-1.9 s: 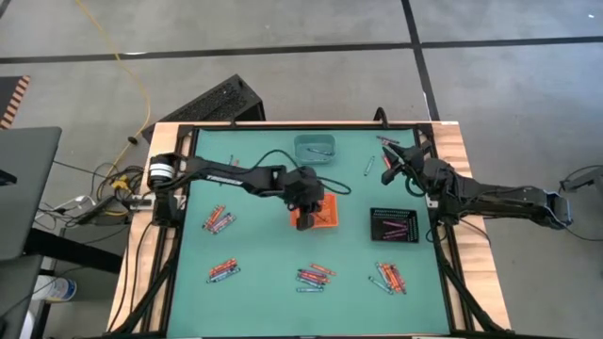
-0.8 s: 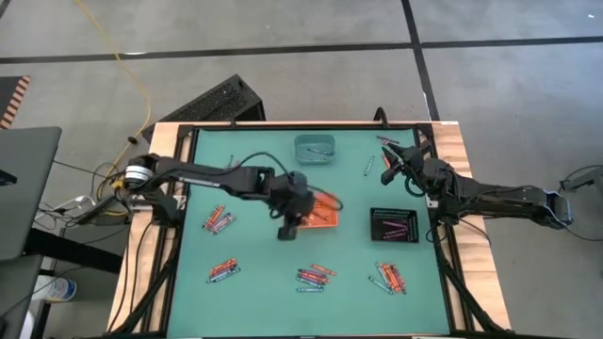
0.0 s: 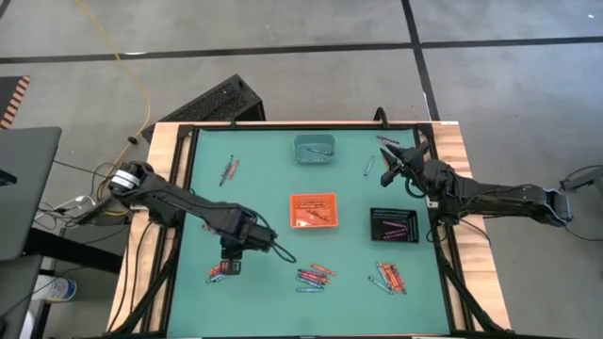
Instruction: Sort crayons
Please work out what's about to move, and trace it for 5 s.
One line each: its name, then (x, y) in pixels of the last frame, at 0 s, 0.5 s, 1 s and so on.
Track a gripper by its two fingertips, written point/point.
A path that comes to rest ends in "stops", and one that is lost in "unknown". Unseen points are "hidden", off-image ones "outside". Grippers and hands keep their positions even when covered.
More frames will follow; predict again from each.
orange crayon: (223, 264) (223, 264) hidden hidden hidden hidden hidden (302, 227) (307, 222) (311, 217) (313, 219)
robot's left gripper: (235, 249)/(234, 254) (228, 254)/(230, 259) (227, 256)/(228, 262) (232, 259)/(233, 264) (226, 256)/(228, 262) (230, 258)/(230, 260) (255, 246)/(255, 247) (308, 216)/(308, 217) (314, 203)/(314, 204) (315, 201)/(316, 205) (295, 178)/(296, 183)
robot's right gripper: (381, 149)/(386, 145) (374, 160)/(378, 156) (371, 166)/(374, 161) stops

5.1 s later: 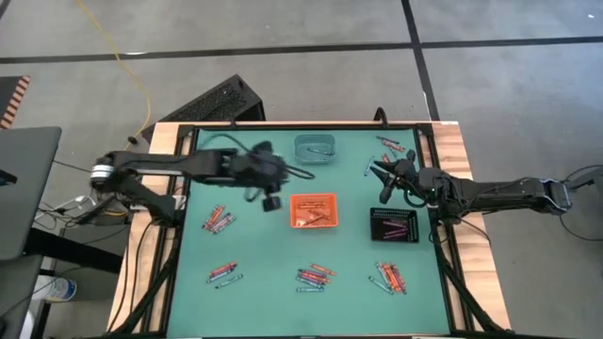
robot's left gripper: (288, 173)/(288, 179) (251, 174)/(252, 180) (239, 183)/(240, 189) (240, 190)/(240, 195) stops
robot's right gripper: (370, 167)/(374, 162) (369, 165)/(372, 160) (385, 155)/(390, 152) (380, 162)/(384, 160) (386, 158)/(391, 156) (389, 162)/(393, 159) (390, 156)/(394, 154) (373, 161)/(377, 159) (369, 164)/(373, 162) (363, 166)/(367, 164) (361, 166)/(366, 164)

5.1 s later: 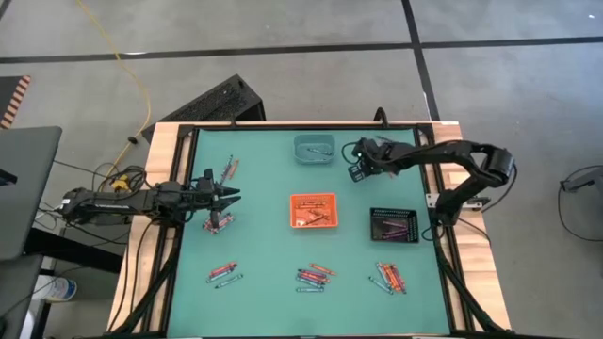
teal crayon: hidden hidden hidden hidden hidden hidden hidden hidden hidden (324, 149) (310, 148)
robot's right gripper: (364, 167)/(368, 165) (370, 166)/(375, 165) (368, 165)/(373, 164) (359, 155)/(364, 155) (360, 153)/(365, 153) (360, 157)/(365, 157) (358, 164)/(364, 164) (361, 170)/(363, 169) (359, 164)/(359, 164) (327, 148)/(327, 148) (313, 146)/(313, 146)

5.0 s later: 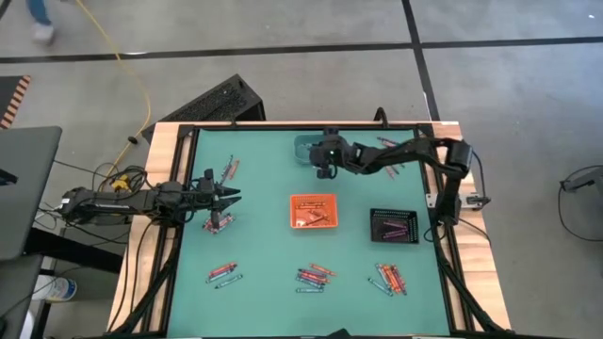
orange crayon: (323, 269) (323, 269) (323, 269) (323, 269) (323, 269) (323, 269) (323, 269) (322, 269) (322, 269) (319, 249) (315, 218)
robot's right gripper: (313, 146)/(313, 146) (315, 147)/(315, 143) (327, 152)/(328, 144) (356, 204)/(358, 196) (340, 278)/(338, 270) (337, 288)/(334, 280) (350, 287)/(349, 279) (331, 280)/(330, 271) (331, 274)/(331, 269) (325, 250)/(325, 250) (321, 217)/(321, 217)

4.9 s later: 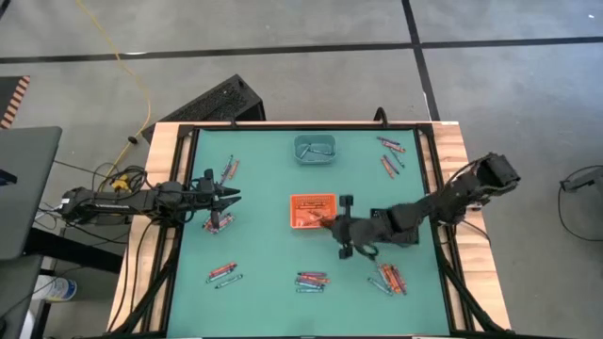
orange crayon: (316, 221) (313, 209) stops
robot's right gripper: (321, 224)/(321, 224) (319, 209)/(319, 209) (320, 207)/(320, 206) (331, 208)/(332, 199) (364, 265)/(365, 257) (389, 298)/(392, 293) (393, 288)/(396, 284) (393, 283)/(396, 279) (393, 278)/(396, 274) (391, 276)/(394, 272) (389, 267)/(392, 265)

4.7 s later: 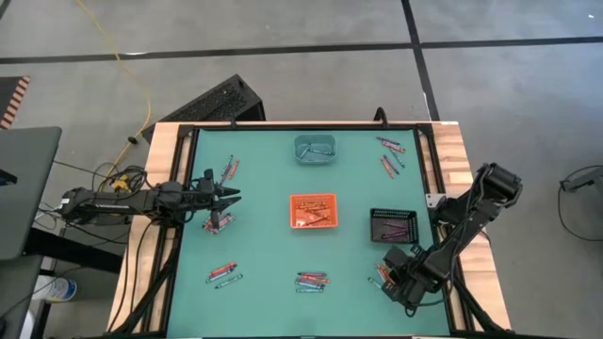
orange crayon: (390, 276) (385, 267) (365, 256) (329, 230) (312, 214) stops
robot's right gripper: (391, 272)/(395, 268) (387, 263)/(388, 262) (367, 250)/(368, 250) (320, 231)/(320, 231) (312, 212)/(312, 211) (312, 210)/(312, 207) (317, 223)/(317, 218) (365, 264)/(365, 260) (386, 289)/(387, 285) (377, 291)/(378, 287) (372, 289)/(374, 282)

